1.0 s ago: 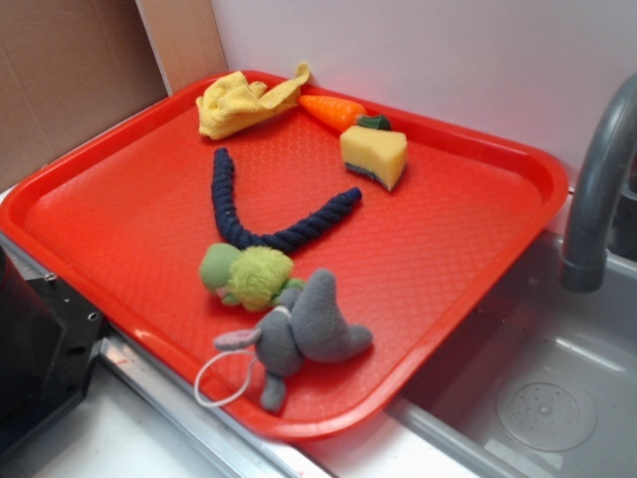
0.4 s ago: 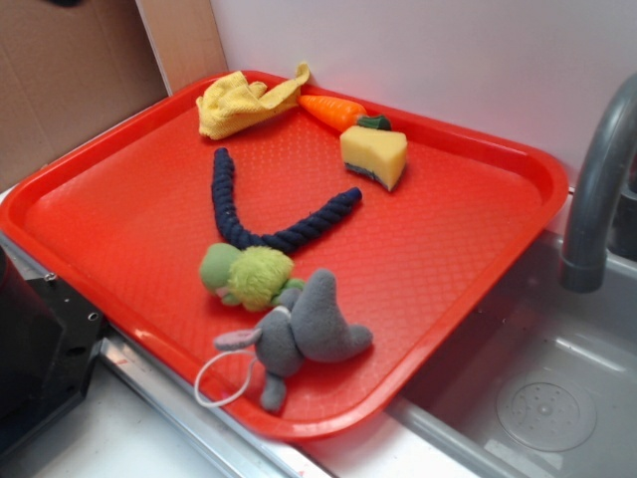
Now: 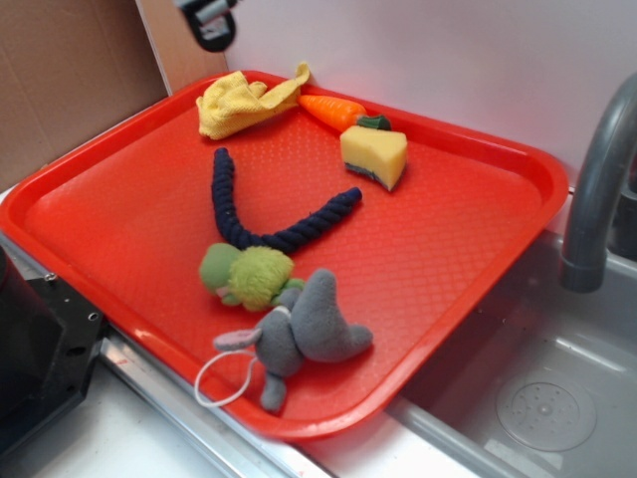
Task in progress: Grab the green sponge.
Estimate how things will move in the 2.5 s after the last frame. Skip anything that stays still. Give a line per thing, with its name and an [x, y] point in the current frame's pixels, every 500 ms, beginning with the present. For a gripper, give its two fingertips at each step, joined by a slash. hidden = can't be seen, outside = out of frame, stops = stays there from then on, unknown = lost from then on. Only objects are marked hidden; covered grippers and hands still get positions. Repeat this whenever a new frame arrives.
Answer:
yellow sponge with green scouring pad: [374, 156] [374, 156] [374, 156] [375, 157] [342, 126] [251, 43]
robot's right gripper: [198, 7]/[226, 35] [229, 13]/[247, 46] [319, 78]/[321, 117] [391, 134]/[381, 178] [389, 157]/[385, 184] [298, 53]/[316, 77]

